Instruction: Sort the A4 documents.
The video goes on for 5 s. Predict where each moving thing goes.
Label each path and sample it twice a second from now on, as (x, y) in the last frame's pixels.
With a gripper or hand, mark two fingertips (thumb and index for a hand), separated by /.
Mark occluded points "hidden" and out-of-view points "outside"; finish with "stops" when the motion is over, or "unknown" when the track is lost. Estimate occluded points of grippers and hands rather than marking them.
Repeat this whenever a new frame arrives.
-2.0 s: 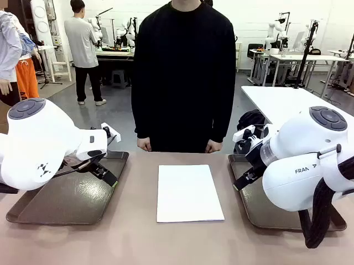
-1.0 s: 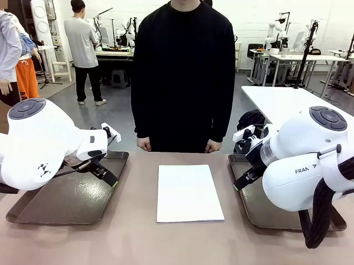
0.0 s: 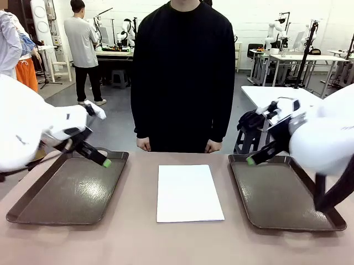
white A4 sheet: (188, 193) (188, 193) (188, 193) (188, 193) (188, 193) (188, 193) (188, 193) (187, 191) (175, 162) (167, 133) (170, 129)
hand on the left: (150, 151)/(147, 151) (150, 151)/(146, 151) (149, 151)/(146, 151) (149, 151)/(146, 151) (147, 151)/(143, 151) (148, 130)/(141, 135) (169, 165)/(157, 173) (162, 164)/(156, 165) (151, 144)/(148, 146) (149, 126)/(143, 128) (154, 123)/(148, 125)
hand on the right: (205, 152)/(209, 152) (205, 152)/(209, 152) (205, 152)/(209, 152) (206, 152)/(210, 153) (208, 152)/(212, 153) (206, 128)/(209, 133) (192, 152)/(204, 165) (192, 147)/(204, 160) (195, 137)/(198, 149) (183, 126)/(190, 129) (188, 123)/(194, 126)
robot's left gripper: (108, 164)/(92, 153) (73, 143)/(61, 134) (52, 137)/(44, 127) stops
robot's right gripper: (267, 150)/(249, 161) (305, 145)/(291, 153) (306, 144)/(296, 151) (301, 151)/(292, 160) (304, 154)/(295, 164) stops

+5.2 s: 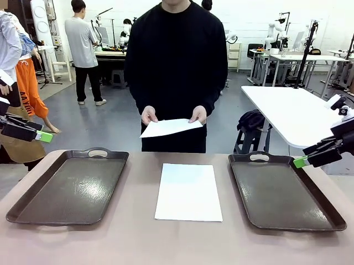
white A4 sheet: (170, 127) (175, 127) (179, 131) (182, 127) (182, 128) (176, 131) (173, 134) stops
hand on the left: (157, 121)/(150, 124) (130, 136)/(120, 142) (113, 137)/(94, 147) stops
hand on the right: (189, 122)/(196, 125) (192, 122)/(198, 125) (192, 123)/(199, 125) (198, 122)/(205, 125) (198, 122)/(205, 126) (193, 124)/(201, 127) (191, 125)/(199, 129) stops
robot's left gripper: (50, 138)/(41, 129) (50, 139)/(42, 129) (50, 139)/(42, 129) (55, 139)/(46, 132) (96, 131)/(83, 134) (126, 124)/(114, 135) (142, 119)/(131, 135) (152, 127)/(140, 144) (157, 128)/(146, 146) (157, 123)/(149, 142) (162, 125)/(159, 136)

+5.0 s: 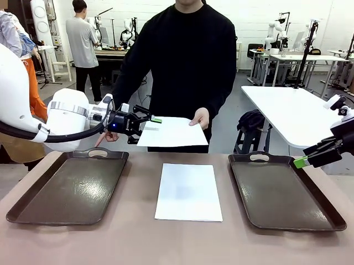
white A4 sheet: (173, 132) (171, 132) (171, 136) (165, 142) (159, 145) (161, 147) (152, 152) (131, 164) (111, 171) (97, 172) (89, 175)
hand on the right: (190, 125)/(199, 128) (189, 125)/(198, 128) (191, 125)/(199, 129) (202, 136)/(205, 141) (209, 152)/(212, 153) stops
robot's left gripper: (162, 125)/(159, 136) (157, 130)/(157, 131) (156, 130)/(156, 131) (157, 131)/(157, 131) (157, 131)/(157, 131) (157, 131)/(157, 131) (152, 132)/(152, 132) (119, 148)/(119, 148) (104, 156)/(104, 157) (87, 160)/(87, 160) (80, 167)/(80, 167)

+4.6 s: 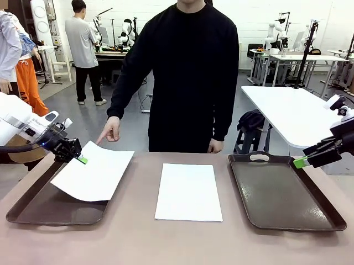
white A4 sheet: (94, 172) (88, 175) (82, 179) (81, 181) (79, 183) stops
hand on the left: (116, 139)/(96, 145) (116, 139)/(95, 146) (116, 139)/(95, 146) (116, 139)/(95, 146) (116, 139)/(95, 146) (116, 139)/(95, 146) (141, 140)/(133, 144) (145, 145)/(141, 147) (148, 149)/(143, 151) stops
robot's left gripper: (86, 162)/(86, 162) (79, 166)/(79, 166) (74, 168)/(73, 169) (75, 167)/(66, 173) (72, 164)/(56, 173) (71, 161)/(53, 170) (71, 160)/(53, 170) (71, 160)/(53, 170) (71, 160)/(53, 170) (86, 123)/(66, 123) (80, 109)/(69, 103)

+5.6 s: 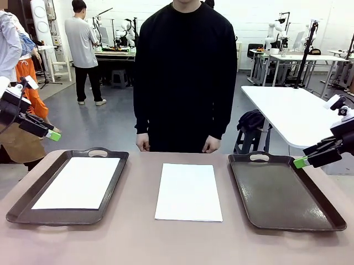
white A4 sheet: (188, 193) (188, 193) (187, 189) (186, 182) (177, 141) (168, 138) (174, 132) (175, 133) (176, 134) (178, 134) (183, 135)
hand on the left: (148, 150)/(143, 151) (159, 159)/(152, 164) (162, 162)/(155, 167) (158, 161)/(154, 163) (148, 134)/(144, 137) (150, 126)/(145, 130) (155, 122)/(152, 126) (141, 128)/(131, 134) (126, 134)/(111, 142) (118, 138)/(99, 146) (120, 139)/(101, 147)
hand on the right: (203, 151)/(207, 153) (201, 154)/(212, 163) (200, 154)/(212, 165) (198, 152)/(209, 161) (187, 130)/(195, 134) (187, 131)/(195, 132) (194, 128)/(201, 129) (193, 128)/(201, 130) (193, 129)/(200, 130) (196, 129)/(204, 131) (202, 130)/(210, 132)

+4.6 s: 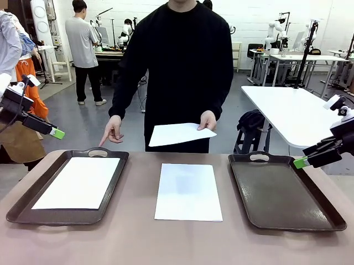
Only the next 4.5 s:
robot's left gripper: (62, 136)/(56, 130) (64, 136)/(58, 130) (96, 133)/(88, 136) (124, 130)/(116, 142) (141, 125)/(134, 142) (154, 128)/(147, 148) (163, 128)/(157, 149) (163, 125)/(158, 146) (163, 122)/(161, 142) (161, 127)/(160, 136)

